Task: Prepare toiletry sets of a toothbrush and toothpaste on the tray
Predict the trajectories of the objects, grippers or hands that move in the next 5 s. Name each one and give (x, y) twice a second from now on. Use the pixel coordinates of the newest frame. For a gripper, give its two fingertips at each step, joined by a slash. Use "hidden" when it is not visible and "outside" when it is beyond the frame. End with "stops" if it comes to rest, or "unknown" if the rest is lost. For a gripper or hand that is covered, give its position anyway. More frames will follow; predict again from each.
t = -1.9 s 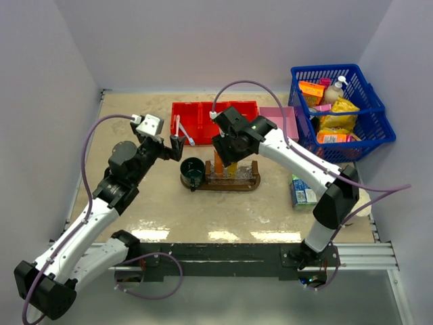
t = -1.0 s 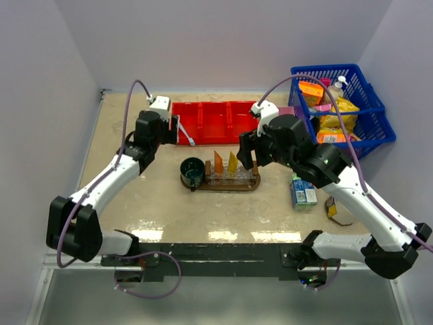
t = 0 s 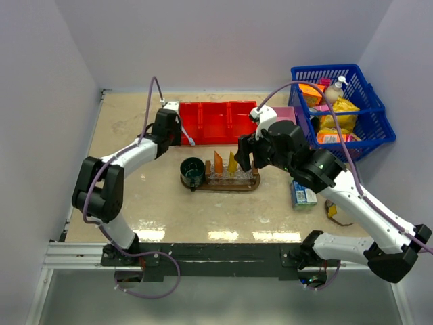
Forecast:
white toothbrush: hidden hidden hidden hidden hidden hidden hidden (221, 155) (233, 165) (236, 170) (237, 179)
robot's left gripper: (170, 136)/(178, 137) (172, 137)/(180, 138) (174, 139)/(179, 139) (174, 138)/(178, 138) (172, 133)/(175, 134) (170, 127)/(173, 128) (186, 145)/(189, 147) (202, 158)/(203, 162) (207, 168)/(207, 172) (209, 172)/(209, 176) (209, 163)/(212, 181)
robot's right gripper: (235, 156)/(253, 148) (234, 159)/(251, 150) (235, 160)/(252, 151) (236, 159)/(253, 151) (237, 159)/(254, 151) (235, 151)/(252, 141) (217, 135)/(230, 118) (212, 150)/(221, 133) (213, 174)/(218, 158) (214, 180)/(215, 173) (216, 181)/(216, 180)

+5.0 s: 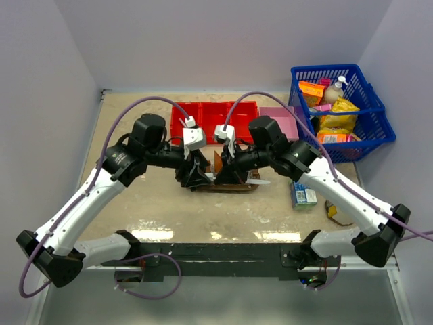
white toothbrush: (237, 179) (240, 176) (239, 175) (237, 173) (236, 172) (233, 170) (231, 163) (233, 157) (233, 158) stops
robot's left gripper: (209, 165)/(212, 181) (200, 154)/(211, 165) (208, 162)/(216, 168) (212, 164)/(215, 166) (212, 165)/(214, 166) (213, 163)/(215, 164) (213, 157)/(215, 158) (219, 149)/(223, 151) (220, 149)/(224, 152) (224, 151)/(229, 154) (227, 152)/(232, 154)
robot's right gripper: (215, 181)/(215, 180) (219, 172)/(219, 172) (215, 170)/(215, 170) (214, 170)/(214, 169) (214, 168)/(214, 167) (214, 172)/(220, 161) (226, 165)/(240, 148) (253, 139)/(273, 132) (257, 140)/(276, 133) (256, 142)/(275, 135) (255, 143)/(274, 136)

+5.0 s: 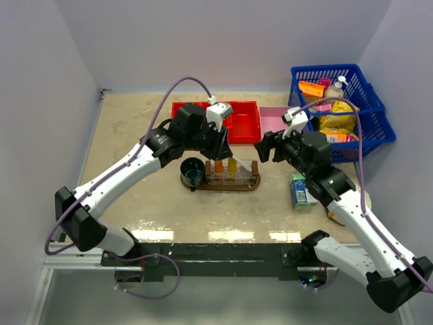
robot's left gripper: (228, 151)/(232, 154) (231, 150)/(236, 153) (231, 153)/(236, 157) (232, 152)/(238, 156) (233, 151)/(238, 155) (235, 151)/(240, 155) (236, 154)/(241, 158) (236, 155)/(241, 159) (235, 158)/(240, 162) stops

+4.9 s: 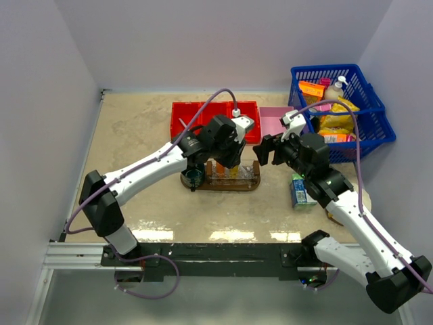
white toothbrush: (239, 162) (240, 164) (240, 165) (241, 165) (241, 165) (243, 164) (245, 163) (249, 158) stops
robot's left gripper: (234, 159)/(239, 163) (230, 162)/(235, 166) (229, 163)/(234, 167) (229, 163)/(234, 167) (228, 162)/(236, 168) (226, 160)/(238, 169) (225, 159)/(239, 169) (226, 157)/(240, 166) (195, 131)/(214, 140) (198, 133)/(215, 146) (190, 132)/(208, 145)
robot's right gripper: (254, 147)/(273, 140) (254, 147)/(273, 140) (254, 148)/(273, 141) (254, 148)/(273, 141) (254, 149)/(273, 141) (254, 149)/(273, 141) (254, 149)/(273, 142) (254, 150)/(273, 143) (247, 150)/(265, 148) (249, 146)/(264, 150) (246, 149)/(258, 153)

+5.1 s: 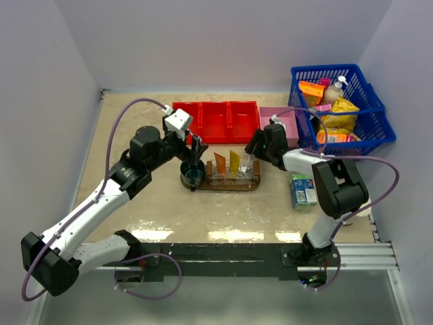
white toothbrush: (248, 159) (247, 159) (246, 158) (245, 158) (244, 157) (244, 157) (243, 156) (242, 153) (241, 150) (240, 144) (242, 138)
robot's right gripper: (246, 149)/(257, 153) (247, 147)/(252, 149) (246, 145)/(247, 146) (243, 147)/(247, 149) (240, 148)/(244, 149) (242, 152)/(244, 152) (240, 149)/(241, 150) (237, 144)/(238, 144) (236, 142)/(238, 142) (236, 135)/(238, 135) (237, 129)/(239, 129)

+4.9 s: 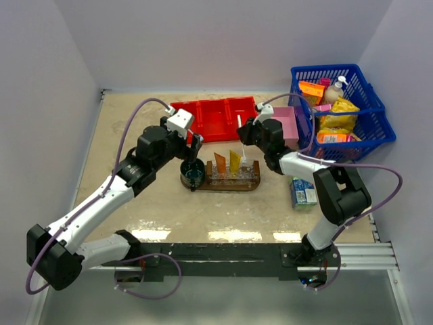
white toothbrush: (242, 139) (243, 133) (248, 120) (249, 127) (241, 155) (237, 158) (236, 158) (231, 153) (221, 141) (218, 140) (216, 139)
robot's left gripper: (182, 132)/(201, 143) (183, 133)/(202, 144) (184, 133)/(203, 144) (199, 110)/(218, 121) (221, 117)/(233, 129) (225, 132)/(233, 138) (232, 138)/(235, 140) (233, 137)/(234, 138) (211, 120)/(213, 120) stops
robot's right gripper: (237, 130)/(239, 130) (238, 123)/(240, 123) (241, 113)/(242, 113) (251, 106)/(253, 105) (230, 144)/(232, 143) (229, 147)/(231, 146) (227, 147)/(229, 146) (224, 150)/(233, 144) (232, 161)/(247, 152) (225, 165)/(235, 158) (227, 162)/(231, 159)

